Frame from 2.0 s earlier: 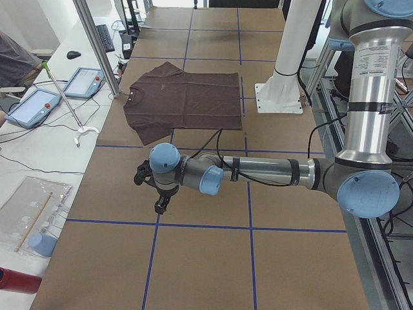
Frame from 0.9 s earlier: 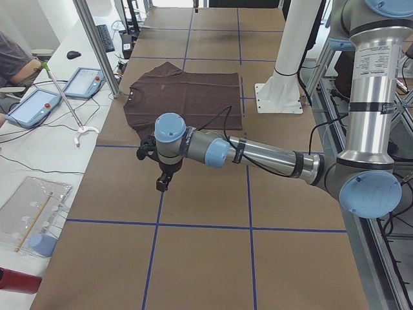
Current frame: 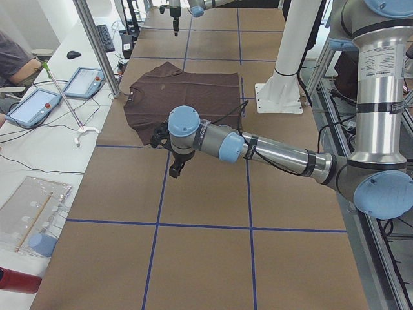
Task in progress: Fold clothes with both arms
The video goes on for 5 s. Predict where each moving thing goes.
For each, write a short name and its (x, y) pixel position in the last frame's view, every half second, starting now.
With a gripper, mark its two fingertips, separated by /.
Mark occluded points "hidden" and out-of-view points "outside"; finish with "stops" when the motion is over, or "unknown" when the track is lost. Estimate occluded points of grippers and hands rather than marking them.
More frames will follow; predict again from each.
robot's left gripper: (177, 173)/(188, 154) (181, 172)/(192, 153) (181, 172)/(192, 153) (181, 171)/(192, 152) (182, 170)/(193, 150) (183, 168)/(194, 149) (183, 167)/(194, 148) (181, 163)/(191, 143) (169, 148)/(176, 129) (161, 136)/(164, 120) (159, 138)/(161, 124)
robot's right gripper: (178, 36)/(179, 32) (166, 55)/(170, 51) (164, 63)/(169, 58) (166, 64)/(169, 61) (168, 64)/(168, 63) (166, 68)/(166, 68) (163, 82)/(163, 82) (159, 85)/(164, 81) (165, 73)/(171, 70) (174, 51)/(179, 50) (182, 43)/(187, 42)

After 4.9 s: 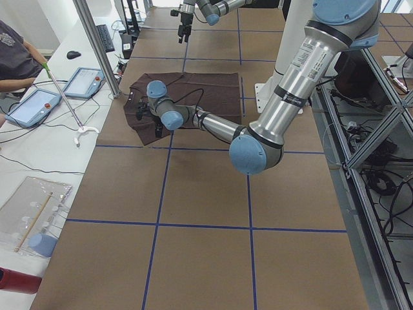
robot's left gripper: (160, 137)/(162, 122) (156, 140)/(157, 128) (149, 145)/(150, 135) (148, 147)/(149, 139) (147, 141)/(147, 140) (143, 127)/(143, 127) (148, 110)/(148, 109) (153, 109)/(153, 108) (164, 103)/(163, 96) (179, 98)/(179, 88) (187, 98)/(188, 86)
robot's right gripper: (181, 44)/(186, 43) (185, 41)/(190, 40) (186, 41)/(191, 40) (186, 41)/(191, 40) (186, 41)/(191, 40) (187, 42)/(192, 41) (187, 43)/(192, 42) (188, 43)/(192, 42) (188, 44)/(193, 42) (203, 58)/(209, 56) (224, 69)/(231, 66)

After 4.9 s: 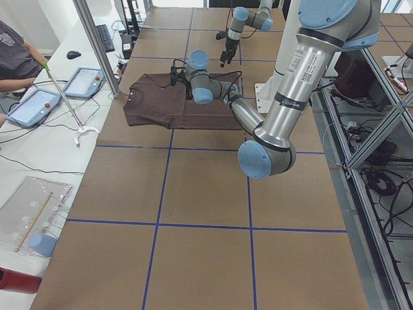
robot's left gripper: (187, 97)/(187, 86) (187, 101)/(188, 88) (187, 101)/(188, 88) (187, 101)/(188, 88) (187, 101)/(188, 87) (189, 101)/(188, 88) (211, 113)/(208, 101) (227, 124)/(223, 113) (237, 129)/(232, 120) (241, 132)/(237, 123) (242, 133)/(238, 125)
robot's right gripper: (221, 67)/(228, 64) (232, 73)/(238, 70) (233, 75)/(239, 71) (234, 76)/(238, 72) (236, 75)/(237, 74) (238, 74)/(238, 73) stops

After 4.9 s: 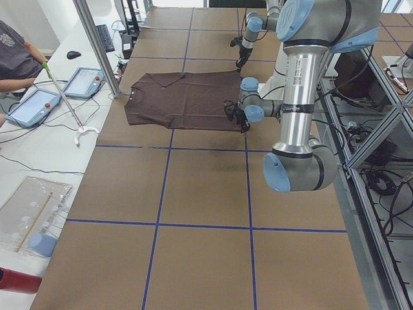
dark brown T-shirt: (185, 101) (185, 101) (185, 100) (186, 100) (190, 98) (194, 97) (193, 97) (187, 97) (182, 98) (179, 99) (178, 99)
robot's left gripper: (242, 132)/(238, 124) (243, 133)/(240, 126) (243, 131)/(242, 129) (244, 123)/(244, 123) (261, 104)/(261, 104) (252, 94)/(252, 94) (206, 100)/(206, 100) (173, 109)/(173, 109) (158, 111)/(158, 111) (153, 118)/(153, 117) (153, 120)/(153, 119)
robot's right gripper: (238, 72)/(239, 72) (239, 72)/(239, 72) (238, 72)/(239, 72) (239, 70)/(239, 70) (253, 57)/(253, 57) (240, 52)/(240, 52) (214, 59)/(215, 59) (195, 62)/(195, 62) (179, 67)/(179, 67) (170, 69)/(170, 68) (166, 70)/(166, 70)

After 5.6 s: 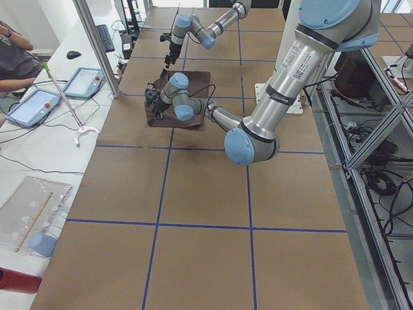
dark brown T-shirt: (178, 99) (178, 99) (178, 99) (178, 99) (178, 99) (180, 99) (187, 97) (206, 91) (220, 86) stops
robot's left gripper: (153, 119)/(153, 112) (157, 115)/(156, 108) (161, 115)/(160, 107) (162, 115)/(161, 107) (162, 114)/(161, 106) (162, 113)/(161, 106) (162, 113)/(162, 105) (166, 111)/(166, 103) (184, 101)/(183, 93) (213, 109)/(211, 101) (221, 117)/(218, 110)
robot's right gripper: (168, 68)/(173, 65) (181, 63)/(188, 60) (195, 69)/(204, 67) (200, 73)/(207, 70) (201, 74)/(208, 71) (206, 74)/(206, 73) (220, 67)/(220, 67) (251, 59)/(251, 58) (241, 56)/(245, 53) (220, 51)/(226, 49) (216, 51)/(223, 49)

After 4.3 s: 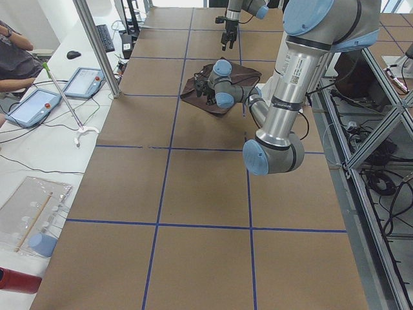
dark brown T-shirt: (219, 86) (219, 86) (219, 86) (219, 85) (214, 88) (206, 92) (197, 99) (188, 105) (183, 108) stops
robot's left gripper: (205, 104)/(203, 95) (220, 116)/(217, 108) (221, 119)/(218, 111) (221, 117)/(219, 113) (218, 112)/(217, 112) (185, 114)/(185, 113) (144, 104)/(144, 103) (154, 99)/(153, 89) (168, 102)/(166, 87) stops
robot's right gripper: (225, 52)/(232, 50) (217, 51)/(224, 49) (216, 51)/(223, 50) (216, 51)/(223, 49) (216, 51)/(223, 49) (216, 51)/(223, 49) (216, 51)/(223, 49) (214, 56)/(221, 55) (209, 77)/(216, 73) (210, 88)/(214, 82) (214, 89)/(217, 81)

